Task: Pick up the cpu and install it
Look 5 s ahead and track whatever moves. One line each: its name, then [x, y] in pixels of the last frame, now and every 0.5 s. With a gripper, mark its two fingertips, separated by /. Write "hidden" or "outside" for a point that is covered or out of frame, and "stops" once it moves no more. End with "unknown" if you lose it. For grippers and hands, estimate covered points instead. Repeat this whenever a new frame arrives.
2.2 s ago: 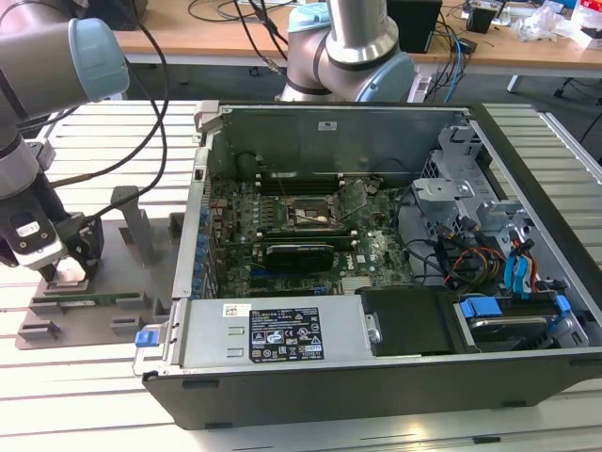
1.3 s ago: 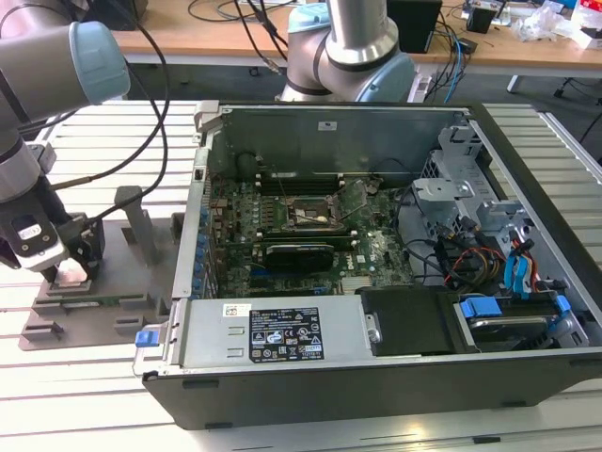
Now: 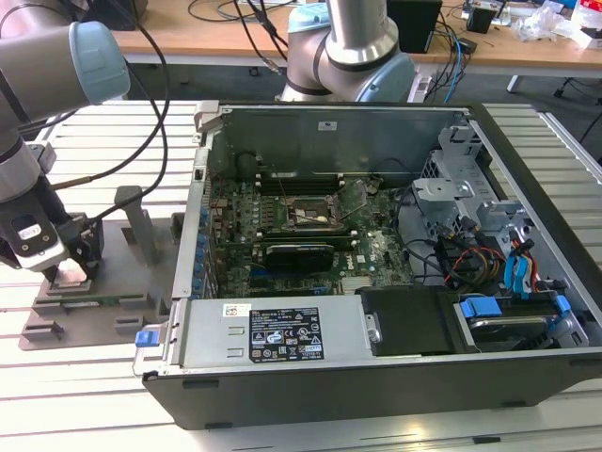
silver CPU: [71, 273] [66, 267] [61, 261] [58, 256] [55, 253] [52, 249] [48, 244] [44, 238] [40, 233] [36, 227] [29, 219]
gripper: [95, 276]/[62, 279] [90, 269]/[57, 272] [87, 264]/[53, 268] [85, 261]/[51, 265] [83, 259]/[49, 263] [80, 254]/[45, 258] [78, 250]/[42, 254] [75, 246]/[39, 250] [72, 241]/[35, 245] [67, 234]/[29, 237] [64, 229]/[25, 233]

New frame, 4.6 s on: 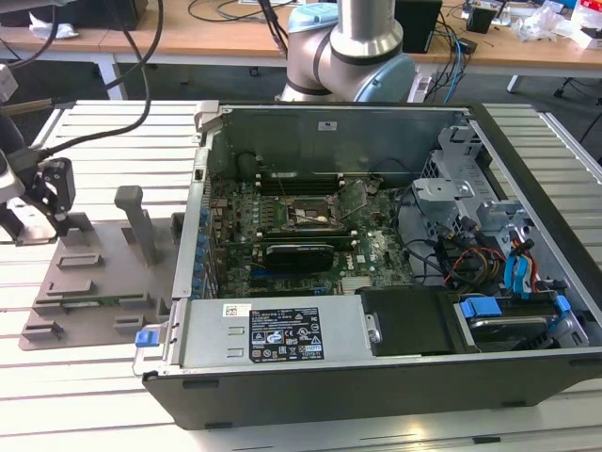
silver CPU: [35, 226] [28, 217] [22, 209] [16, 201] [10, 189] [3, 178] hidden hidden hidden hidden hidden
gripper: [66, 233]/[28, 237] [62, 227]/[24, 231] [56, 216]/[16, 220] [49, 207]/[8, 211] [42, 195]/outside [34, 184]/outside [27, 173]/outside [22, 164]/outside [14, 152]/outside [6, 140]/outside outside

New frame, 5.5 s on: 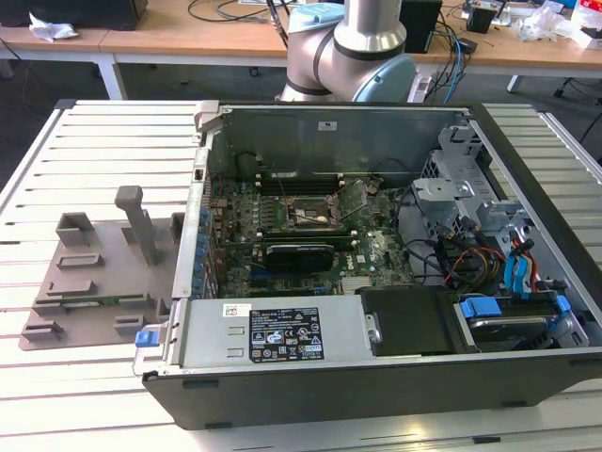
gripper: outside outside outside outside outside outside outside outside outside [3, 48]/outside [53, 66]/outside

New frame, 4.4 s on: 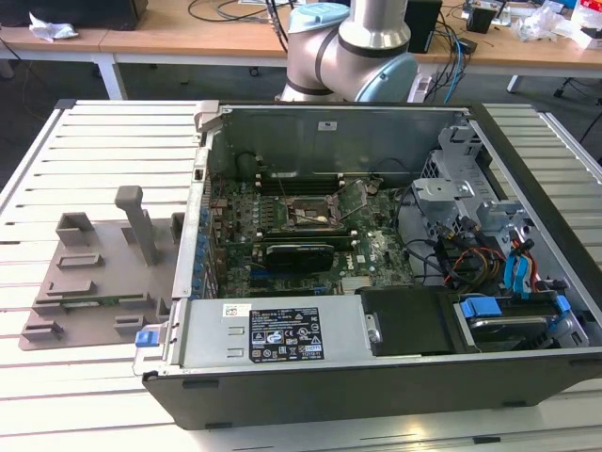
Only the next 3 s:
silver CPU: hidden [23, 55] [48, 61] [94, 78] [117, 92] [138, 106] [150, 115]
gripper: outside [39, 62]/outside [94, 75]/[39, 78] [129, 90]/[76, 93] [152, 104]/[102, 107] [171, 116]/[123, 120] [190, 130]/[143, 134]

